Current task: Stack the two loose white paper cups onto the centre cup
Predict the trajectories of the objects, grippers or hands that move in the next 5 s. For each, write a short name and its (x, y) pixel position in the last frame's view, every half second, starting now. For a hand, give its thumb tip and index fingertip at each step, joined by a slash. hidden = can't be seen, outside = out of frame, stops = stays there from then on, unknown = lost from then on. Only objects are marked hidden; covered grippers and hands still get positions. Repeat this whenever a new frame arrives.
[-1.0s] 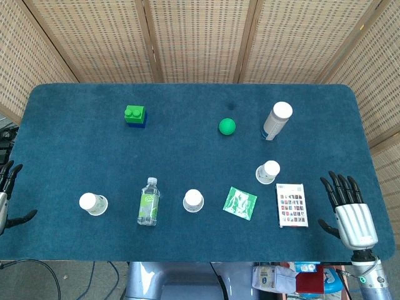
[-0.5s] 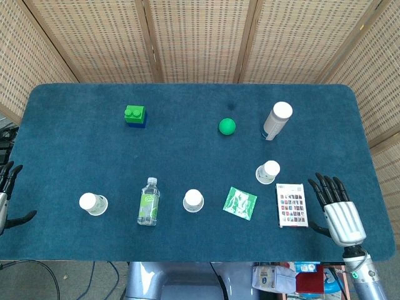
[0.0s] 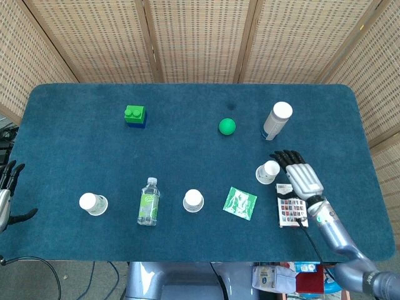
white paper cup: (267, 172) (267, 172) (268, 171) (266, 172) (257, 173) (216, 183) (193, 196) stops
left robot hand: (38, 209)/(24, 164) (34, 207)/(21, 162) (34, 207)/(21, 162) (36, 208)/(24, 163) (38, 208)/(25, 164) (38, 209)/(26, 164) (38, 209)/(26, 164) (38, 209)/(25, 164) (37, 209)/(24, 164) (37, 209)/(24, 164) (50, 212)/(45, 168)
right robot hand: (277, 195)/(270, 156) (261, 179)/(256, 152) (265, 179)/(261, 152) (264, 178)/(263, 158) (256, 180)/(252, 160) (217, 193)/(208, 172) (193, 206)/(181, 186) (194, 204)/(182, 185) (193, 204)/(181, 186) (199, 207)/(178, 181) (242, 202)/(220, 165)

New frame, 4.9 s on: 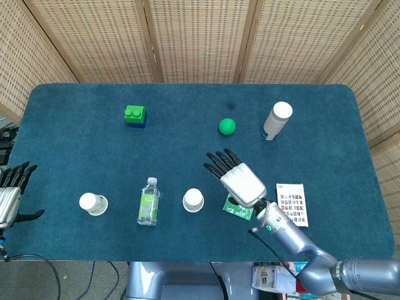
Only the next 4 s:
white paper cup: (94, 204) (94, 204) (94, 204) (94, 203) (99, 197) (125, 180) (169, 187) (186, 193) (193, 197)
left robot hand: (44, 211)/(37, 166) (72, 219)/(76, 175) (84, 218)/(91, 183) (91, 214)/(97, 189) (98, 206)/(103, 185) (123, 190)/(129, 169) (164, 195)/(176, 175) (181, 201)/(194, 181) (188, 205)/(202, 186)
right robot hand: (229, 199)/(204, 164) (293, 210)/(283, 170) (304, 213)/(301, 172) (309, 214)/(308, 173) (309, 213)/(309, 172) (310, 212)/(310, 171) (313, 210)/(314, 168) stops

